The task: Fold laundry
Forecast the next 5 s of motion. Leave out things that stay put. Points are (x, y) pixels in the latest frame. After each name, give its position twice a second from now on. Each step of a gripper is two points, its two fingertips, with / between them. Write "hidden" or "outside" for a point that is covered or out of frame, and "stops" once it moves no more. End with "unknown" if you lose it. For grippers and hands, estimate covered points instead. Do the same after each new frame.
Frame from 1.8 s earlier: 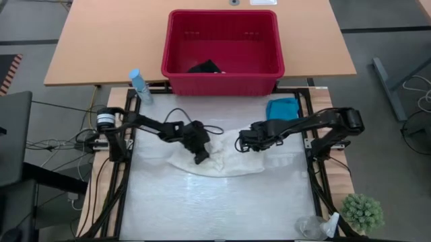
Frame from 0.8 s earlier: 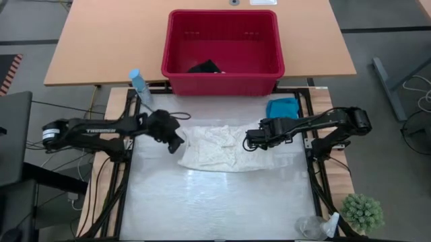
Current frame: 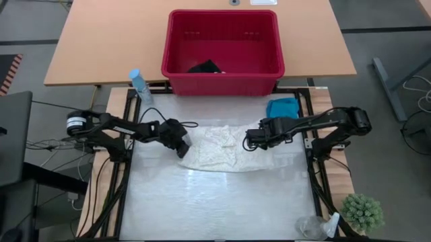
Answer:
white cloth: (228, 148) (224, 146) (222, 148) (220, 150) (218, 151) (215, 151) (214, 150) (214, 150) (213, 149) (211, 149) (209, 149)
robot's left gripper: (190, 150)/(190, 150) (197, 148)/(197, 148) (213, 152)/(213, 152) (210, 152)/(210, 152) (195, 148)/(195, 148) (194, 139)/(194, 139) (197, 112)/(197, 112) (220, 136)/(220, 136) (207, 139)/(207, 139) (202, 144)/(202, 144) (198, 146)/(198, 146)
robot's right gripper: (265, 141)/(267, 141) (251, 137)/(253, 136) (236, 138)/(237, 138) (229, 140)/(230, 140) (214, 146)/(215, 146) (202, 151)/(208, 145) (207, 146)/(212, 139) (233, 140)/(241, 134) (227, 149)/(234, 142) (216, 155)/(222, 146) (205, 166)/(208, 158)

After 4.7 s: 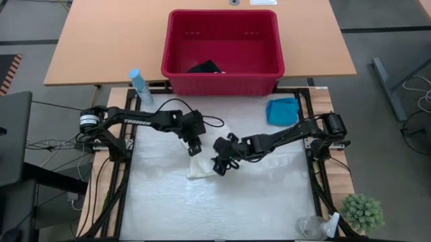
robot's left gripper: (201, 144)/(201, 144) (196, 147)/(196, 147) (203, 130)/(203, 130) (197, 137)/(197, 137) (197, 134)/(197, 134) (194, 152)/(194, 152) (192, 154)/(192, 154) (194, 153)/(194, 153) (197, 144)/(197, 144) (188, 142)/(188, 142) (191, 144)/(191, 144)
robot's right gripper: (211, 159)/(215, 151) (204, 168)/(207, 161) (204, 168)/(207, 161) (205, 169)/(207, 161) (205, 169)/(207, 161) (205, 169)/(207, 161) (201, 165)/(203, 157) (203, 181)/(203, 174) (203, 180)/(203, 173) (200, 181)/(201, 174) (228, 153)/(231, 146)

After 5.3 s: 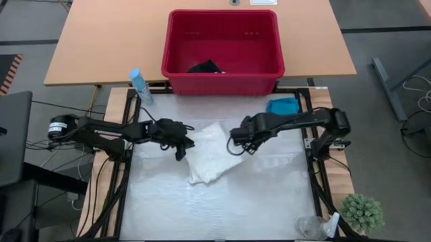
blue cloth: (283, 112) (283, 112) (283, 112) (284, 113) (284, 114) (265, 119) (244, 121) (227, 126) (217, 131) (210, 141) (209, 147)
robot's left gripper: (195, 143)/(195, 146) (197, 129)/(199, 137) (192, 119)/(195, 125) (191, 118)/(194, 124) (190, 117)/(194, 123) stops
robot's right gripper: (258, 136)/(264, 129) (273, 131)/(281, 123) (267, 125)/(274, 116) (272, 127)/(278, 119) (274, 125)/(275, 125) (256, 127)/(256, 127) (239, 127)/(240, 127) (227, 128)/(227, 127) (218, 139)/(218, 138) (209, 154)/(209, 153) (204, 167)/(204, 163)

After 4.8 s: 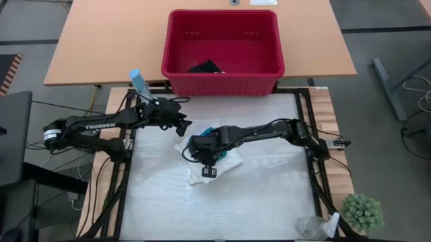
white cloth: (209, 153) (209, 153) (209, 153) (209, 153) (210, 153) (211, 153) (211, 153) (212, 153) (226, 168) (232, 171) (233, 171)
blue cloth: (209, 146) (208, 149) (207, 150) (209, 150) (209, 150) (210, 149) (210, 149) (211, 149) (225, 161) (234, 164) (235, 165)
robot's left gripper: (187, 116)/(192, 122) (187, 117)/(192, 123) (194, 134)/(196, 141) (211, 142)/(211, 144) (213, 150)/(213, 150) (218, 138)/(218, 138) (196, 138)/(196, 138) (193, 141)/(193, 141) (210, 164)/(210, 164) (227, 163)/(227, 163) (220, 143)/(220, 143)
robot's right gripper: (203, 163)/(204, 162) (204, 168)/(204, 160) (219, 136)/(221, 127) (251, 115)/(255, 107) (255, 118)/(259, 111) (255, 117)/(259, 109) (255, 121)/(259, 114) (255, 126)/(259, 118) (255, 126)/(258, 118) (255, 129)/(258, 121) (257, 138)/(260, 129)

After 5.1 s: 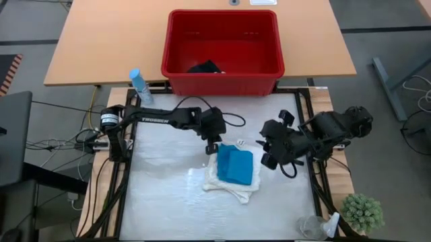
white cloth: (233, 171) (233, 171) (246, 184) (256, 192) (257, 194) (257, 194) (259, 194) (267, 197) (273, 200) stops
blue cloth: (235, 165) (235, 165) (248, 177) (259, 186) (260, 188) (260, 188) (263, 188) (271, 193) (276, 197) stops
robot's left gripper: (221, 141)/(221, 141) (218, 151)/(218, 151) (228, 170)/(228, 170) (237, 174)/(237, 174) (201, 131)/(201, 131) (169, 111)/(169, 111) (159, 106)/(159, 106) (163, 108)/(163, 108) (166, 108)/(166, 108) (163, 87)/(163, 87) (179, 74)/(179, 74)
robot's right gripper: (257, 141)/(261, 133) (260, 149)/(263, 141) (258, 146)/(262, 138) (256, 143)/(260, 136) (251, 154)/(252, 153) (241, 171)/(241, 170) (248, 172)/(248, 171) (268, 178)/(268, 178) (256, 167)/(258, 165) (223, 91)/(225, 89) (232, 38)/(234, 38)

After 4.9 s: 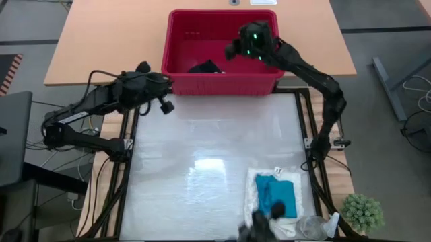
black cloth: (205, 71) (205, 71) (204, 79) (205, 83) (204, 84) (205, 82) (208, 75) (211, 57) (201, 71) (201, 147) (207, 169)
red plastic bin: (223, 52) (223, 52) (223, 61) (224, 65) stops
robot's left gripper: (174, 81)/(174, 81) (184, 52)/(184, 52) (187, 53)/(187, 53) (197, 72)/(198, 73) (198, 79)/(201, 82) (199, 79)/(202, 81) (200, 69)/(203, 71) (191, 37)/(195, 40) (162, 37)/(166, 42) (127, 60)/(129, 66) (128, 86)/(130, 90)
robot's right gripper: (231, 40)/(234, 39) (231, 55)/(233, 54) (226, 78)/(227, 76) (218, 69)/(222, 65) (210, 78)/(216, 73) (211, 85)/(217, 80) (214, 64)/(215, 64) (218, 40)/(218, 39) (209, 53)/(210, 52) (199, 121)/(199, 120) (202, 159)/(203, 158)

